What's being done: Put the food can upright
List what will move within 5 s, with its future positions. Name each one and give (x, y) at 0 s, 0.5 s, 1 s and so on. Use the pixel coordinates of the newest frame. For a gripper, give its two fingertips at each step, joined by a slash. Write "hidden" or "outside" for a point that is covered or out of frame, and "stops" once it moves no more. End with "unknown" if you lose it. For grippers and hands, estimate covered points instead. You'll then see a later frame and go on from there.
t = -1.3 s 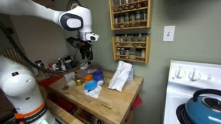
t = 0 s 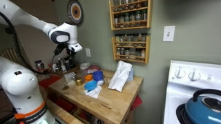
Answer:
gripper: (72, 67)/(73, 62) (69, 69)/(72, 63) (65, 72)/(71, 67) (67, 73)/(73, 68) (71, 77)/(78, 73) (71, 79)/(79, 76) (71, 79)/(77, 78) (72, 79)/(77, 78) (72, 79)/(77, 77) (72, 76)/(77, 74) (72, 74)/(77, 72)

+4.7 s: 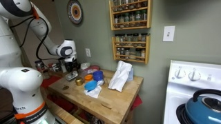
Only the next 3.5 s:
gripper: (73, 75)/(78, 73) (71, 74)/(76, 71) (68, 73)/(73, 71) (69, 72)/(74, 70) (69, 72)/(75, 69) (69, 66)/(77, 63) (66, 60)/(73, 58) (68, 57)/(71, 55)

